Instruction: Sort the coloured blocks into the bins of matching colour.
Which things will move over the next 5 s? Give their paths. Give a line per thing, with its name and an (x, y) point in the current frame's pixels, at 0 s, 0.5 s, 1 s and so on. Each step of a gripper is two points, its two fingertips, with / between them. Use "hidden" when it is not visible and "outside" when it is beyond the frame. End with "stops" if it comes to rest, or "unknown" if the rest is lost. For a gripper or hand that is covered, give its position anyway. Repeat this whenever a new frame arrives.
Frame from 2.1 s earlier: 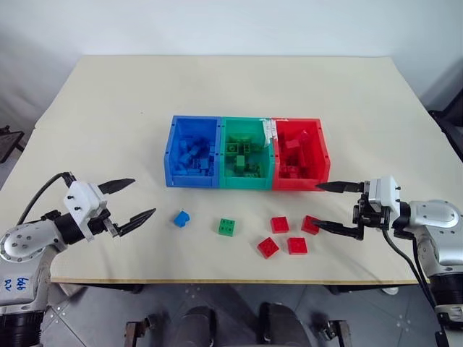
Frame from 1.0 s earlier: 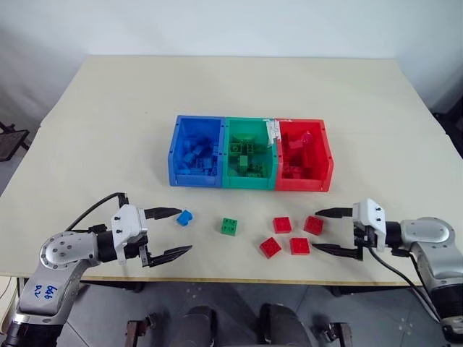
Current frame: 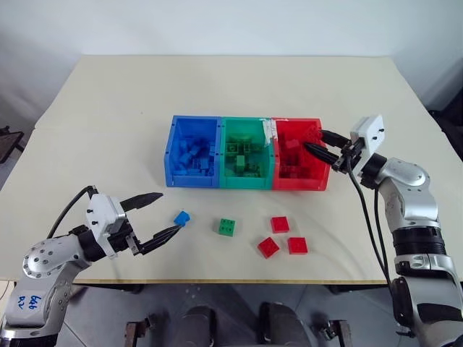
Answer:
red block: (313, 135) (304, 144) (298, 152) (292, 159) (291, 159) (291, 159) (289, 159) (287, 158) (287, 158) (288, 158) (291, 159)
red block: (297, 246) (298, 246) (299, 246) (300, 246) (296, 210) (293, 174) (289, 145) (287, 144) (286, 144) (287, 144) (291, 144)
red block: (280, 225) (281, 225) (282, 225) (282, 225) (282, 225) (282, 225) (281, 225) (278, 223) (282, 205) (304, 152) (302, 172)
left gripper: (163, 194)/(182, 226) (166, 200)/(182, 233) (174, 207)/(187, 242) (179, 212)/(188, 248) (182, 205)/(192, 241) (185, 198)/(197, 233) (187, 194)/(199, 229) (181, 202)/(193, 235) (169, 205)/(183, 239) (178, 189)/(194, 223) (193, 194)/(205, 229)
right gripper: (315, 131)/(303, 144) (308, 159)/(301, 179) (300, 199)/(300, 227) (291, 230)/(296, 259) (313, 214)/(312, 243) (334, 198)/(328, 227) (342, 190)/(333, 219) (298, 209)/(298, 238) (286, 199)/(282, 214) (316, 148)/(304, 163) (334, 168)/(321, 196)

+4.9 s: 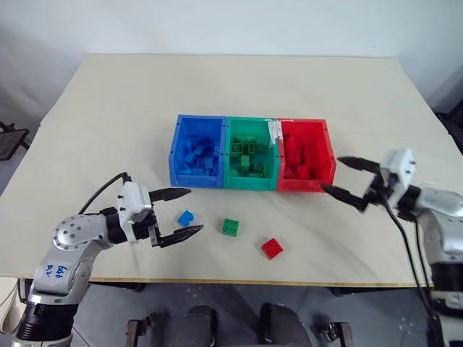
red block: (293, 159) (283, 158) (288, 159) (287, 158) (287, 158) (285, 159) (290, 160) (292, 160) (293, 160) (290, 160) (284, 159)
red block: (293, 145) (282, 142) (288, 144) (286, 144) (286, 143) (285, 143) (289, 143) (291, 143) (293, 143) (289, 142) (284, 142)
red block: (272, 249) (265, 246) (268, 247) (281, 202) (298, 145) (294, 148) (298, 151) (300, 151) (302, 151) (298, 150) (292, 149)
green block: (231, 227) (224, 227) (227, 227) (226, 227) (226, 227) (226, 227) (228, 227) (229, 227) (240, 201) (251, 146) (241, 169)
left gripper: (192, 191)/(204, 226) (198, 205)/(207, 241) (169, 227)/(180, 262) (172, 210)/(186, 244) (177, 192)/(194, 225) (148, 200)/(164, 230) (185, 205)/(191, 240) (224, 212)/(225, 240) (238, 193)/(242, 211) (250, 132)/(259, 151) (174, 176)/(186, 209)
right gripper: (336, 159)/(320, 186) (326, 205)/(325, 239) (260, 228)/(271, 262) (276, 189)/(277, 210) (301, 135)/(290, 149) (306, 189)/(305, 220) (313, 206)/(313, 244) (316, 208)/(312, 245) (327, 195)/(312, 228) (338, 179)/(315, 203) (313, 182)/(300, 216)

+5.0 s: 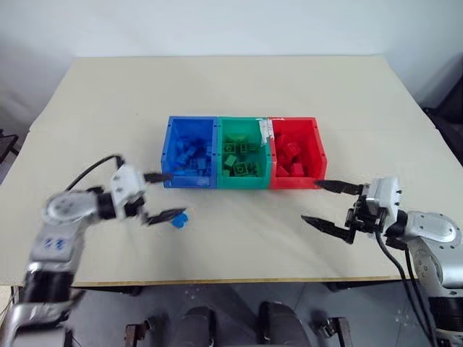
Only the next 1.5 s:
blue block: (179, 220) (186, 218) (184, 218) (189, 180)
left gripper: (174, 176)/(186, 209) (143, 201)/(156, 231) (183, 203)/(198, 220) (189, 173)/(199, 184)
right gripper: (313, 182)/(300, 216) (286, 197)/(287, 233) (294, 206)/(292, 242) (299, 196)/(291, 231)

